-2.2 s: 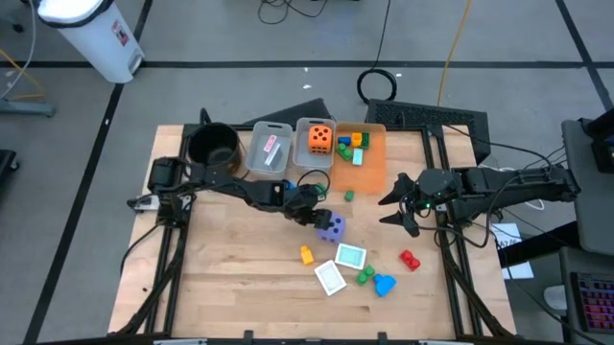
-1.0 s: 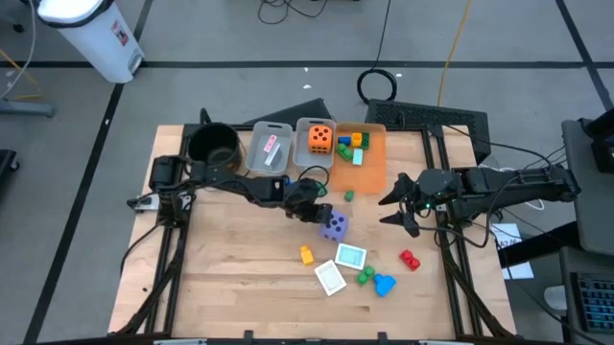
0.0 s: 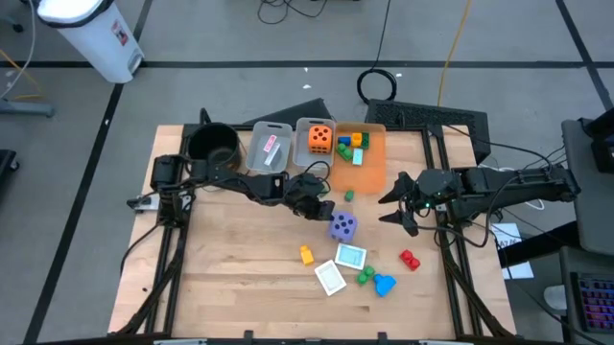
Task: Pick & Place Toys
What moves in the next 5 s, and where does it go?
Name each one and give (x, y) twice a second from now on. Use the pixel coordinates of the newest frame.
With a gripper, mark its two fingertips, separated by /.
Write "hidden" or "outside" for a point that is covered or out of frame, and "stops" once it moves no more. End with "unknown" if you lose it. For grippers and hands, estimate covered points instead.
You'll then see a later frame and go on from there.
robot's left gripper: (334, 219)/(334, 219) (325, 215)/(331, 216) (320, 220)/(330, 220) (324, 210)/(333, 211) (339, 172)/(347, 182) (323, 183)/(332, 197) (330, 197)/(339, 206) (321, 199)/(334, 203) (323, 212)/(336, 214) (322, 212)/(336, 214) (323, 217)/(337, 219)
robot's right gripper: (379, 219)/(378, 203) (379, 219)/(378, 203) (379, 219)/(378, 203) (379, 219)/(378, 203) (379, 217)/(379, 202) (379, 217)/(379, 202) (379, 217)/(379, 202) (379, 217)/(379, 202) (379, 222)/(379, 207) (367, 225)/(367, 216) (356, 226)/(356, 226)

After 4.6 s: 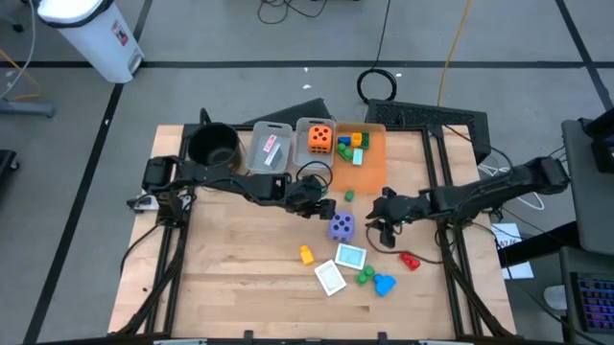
robot's left gripper: (322, 212)/(336, 214) (324, 218)/(338, 220) (325, 218)/(339, 220) (328, 219)/(342, 220) (326, 219)/(339, 220) (333, 224)/(346, 225) (334, 225)/(344, 226) (335, 225)/(341, 226) (336, 223)/(341, 223) (336, 220)/(342, 220) (338, 213)/(341, 213)
robot's right gripper: (365, 225)/(366, 219) (357, 229)/(357, 228) (352, 230)/(352, 230) stops

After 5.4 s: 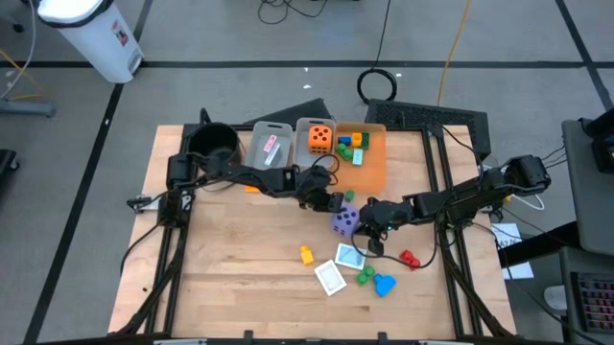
robot's left gripper: (339, 211)/(340, 211) (339, 212)/(339, 212) (339, 214)/(339, 214) (335, 210)/(335, 210) (334, 209)/(334, 209) (335, 192)/(336, 192) (329, 167)/(330, 167) (325, 182)/(326, 185) (316, 186)/(318, 189) (313, 193)/(315, 196) (303, 201)/(305, 204)
robot's right gripper: (353, 233)/(353, 233) (354, 233)/(354, 233) (354, 233)/(354, 233) (356, 233)/(356, 233) (356, 234)/(356, 234) (358, 238)/(358, 236) (361, 235)/(361, 222) (356, 226)/(357, 207) (344, 202)/(347, 180) (344, 196)/(348, 172) (339, 208)/(342, 182)

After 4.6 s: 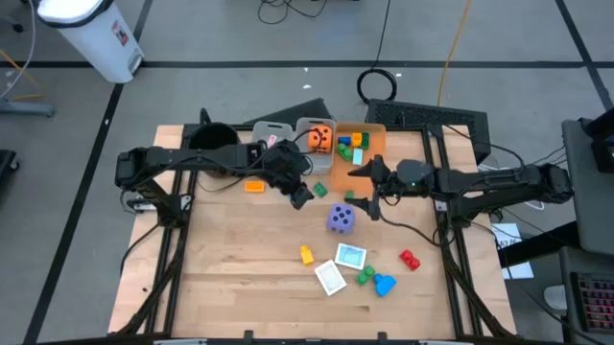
purple foam die: (341, 218) (341, 218) (341, 218) (341, 218) (341, 218) (341, 219) (338, 220) (335, 221) (334, 220) (333, 211) (329, 190)
robot's left gripper: (312, 195)/(314, 197) (301, 202)/(303, 205) (271, 196)/(272, 200) (264, 186)/(265, 190) (264, 185)/(265, 190) (264, 185)/(265, 189) (264, 185)/(265, 189) (264, 185)/(265, 189) (264, 185)/(265, 189) (264, 185)/(265, 189) (268, 174)/(270, 178)
robot's right gripper: (344, 199)/(347, 175) (340, 210)/(342, 184) (333, 218)/(339, 195) (334, 222)/(341, 199) (339, 228)/(344, 205) (342, 231)/(347, 209) (339, 231)/(343, 209) (333, 232)/(337, 210) (334, 231)/(338, 209) (333, 226)/(338, 203) (328, 196)/(337, 176)

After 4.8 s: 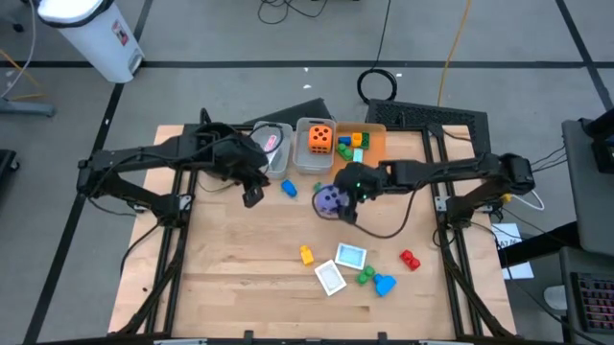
purple foam die: (331, 200) (326, 174) (321, 148) (316, 141) (311, 147) (312, 150) (314, 146) (314, 147) (315, 153) (318, 156) (319, 156)
robot's left gripper: (268, 181)/(270, 185) (268, 169)/(270, 173) (270, 167)/(272, 170) (272, 178)/(273, 182) (264, 182)/(264, 186) (272, 174)/(273, 178) stops
robot's right gripper: (330, 210)/(337, 189) (332, 166)/(342, 147) (330, 148)/(339, 130) (309, 143)/(315, 124) (310, 154)/(314, 135) (314, 162)/(318, 145) (316, 153)/(321, 136) (316, 153)/(320, 135) (319, 166)/(318, 147) stops

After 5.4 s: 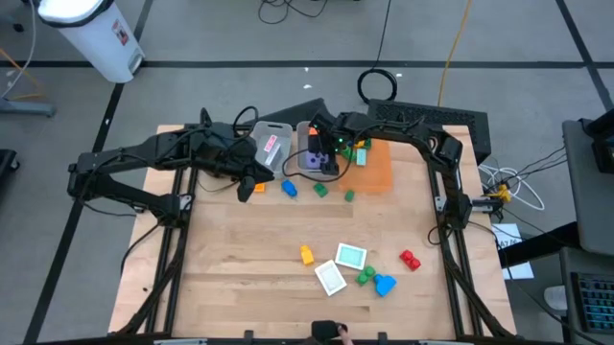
robot's left gripper: (273, 174)/(274, 178) (275, 160)/(277, 163) (266, 141)/(269, 144) (280, 148)/(282, 150) (283, 142)/(285, 144) (295, 143)/(295, 146) (294, 186)/(287, 194) (268, 211)/(269, 224) (259, 196)/(268, 208) (277, 192)/(284, 202) (288, 185)/(293, 197)
robot's right gripper: (320, 169)/(320, 149) (320, 168)/(320, 148) (320, 166)/(321, 146) (318, 161)/(319, 139) (316, 147)/(319, 123) (313, 154)/(319, 133) (319, 221)/(319, 197) (315, 257)/(317, 238) (318, 257)/(316, 235) (323, 245)/(318, 222) (324, 246)/(318, 222)

